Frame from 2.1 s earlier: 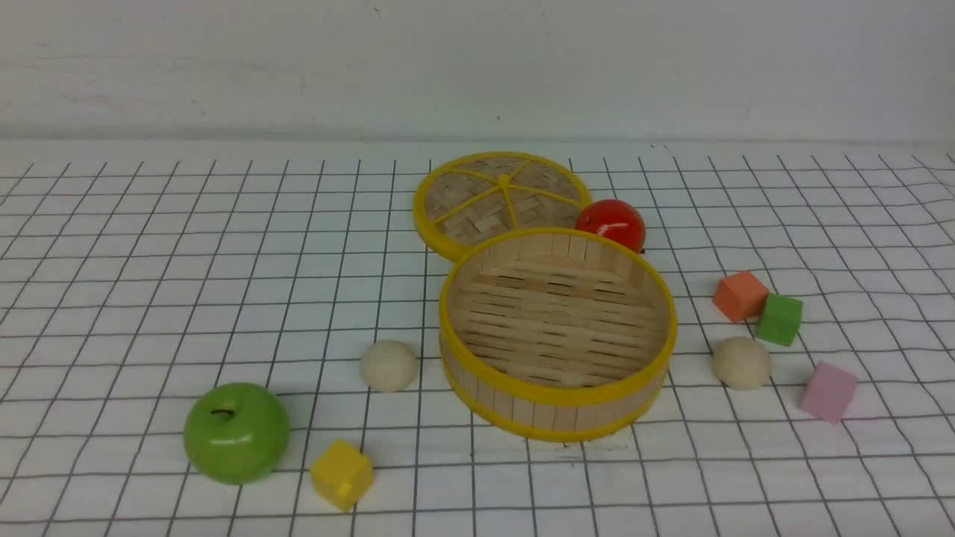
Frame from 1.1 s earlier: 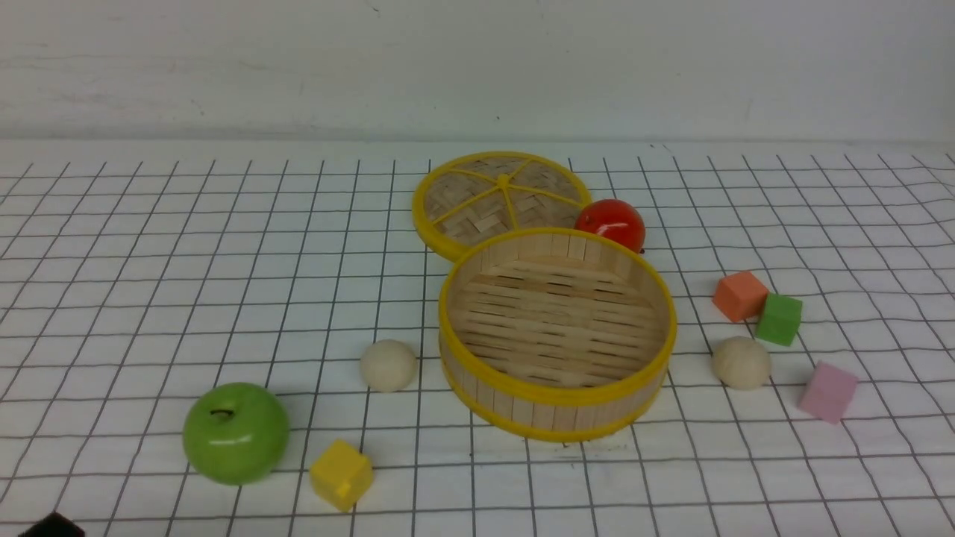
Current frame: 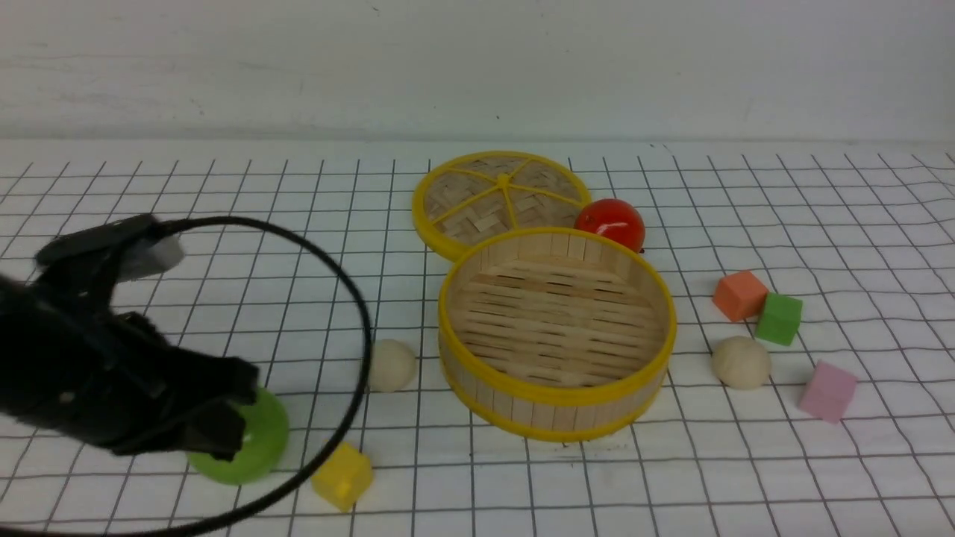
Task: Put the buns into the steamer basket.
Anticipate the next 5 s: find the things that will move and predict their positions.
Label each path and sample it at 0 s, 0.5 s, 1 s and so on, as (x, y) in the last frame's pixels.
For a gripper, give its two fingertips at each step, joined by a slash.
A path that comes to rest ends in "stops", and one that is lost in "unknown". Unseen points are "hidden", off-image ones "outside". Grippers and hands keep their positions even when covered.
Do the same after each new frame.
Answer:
cream round bun: (388, 365) (388, 365) (388, 365) (388, 365) (386, 362) (434, 307) (503, 327) (513, 339) stops
robot's left gripper: (231, 437)/(231, 437) (362, 346)/(363, 346) (374, 346)/(402, 354) (386, 352)/(406, 358) (393, 349)/(393, 349) (429, 292)/(429, 292) (505, 314)/(508, 315) (473, 291)/(516, 305) (365, 282)/(365, 282) (196, 478)/(196, 478) outside
robot's right gripper: outside outside outside outside outside outside outside outside outside outside (924, 380)/(931, 380)

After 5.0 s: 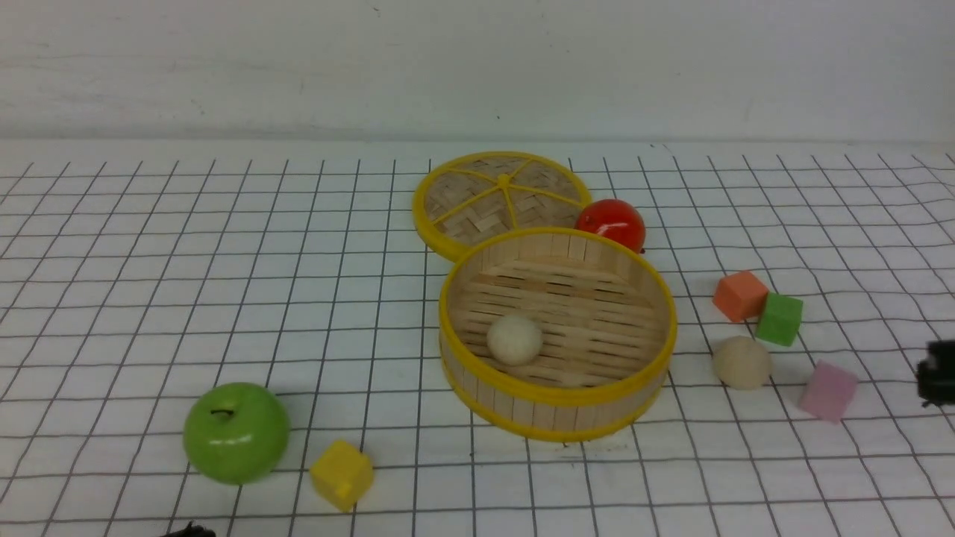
cream round bun: (740, 362) (740, 362) (742, 362) (744, 362) (703, 325) (615, 284) (590, 299) stops
robot's right gripper: (924, 380)/(931, 380) (778, 349)/(791, 348) (728, 331)/(765, 330) (731, 348)/(750, 347) (737, 284)/(740, 283) (599, 267)/(606, 265) (591, 273)/(639, 267) (780, 323)/(782, 322) (870, 388)/(870, 388) outside outside

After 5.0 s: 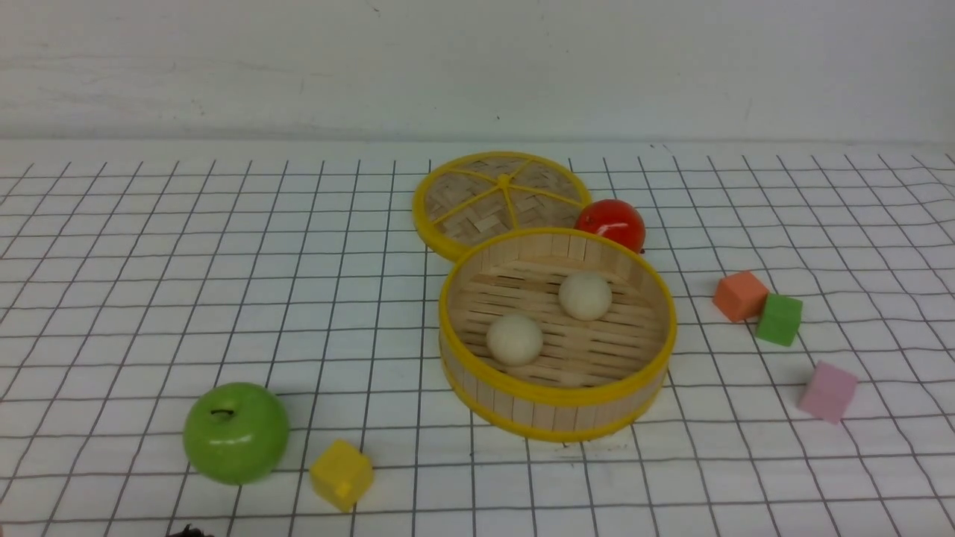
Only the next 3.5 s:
robot's left gripper: outside outside (9, 504)/(9, 504) outside stops

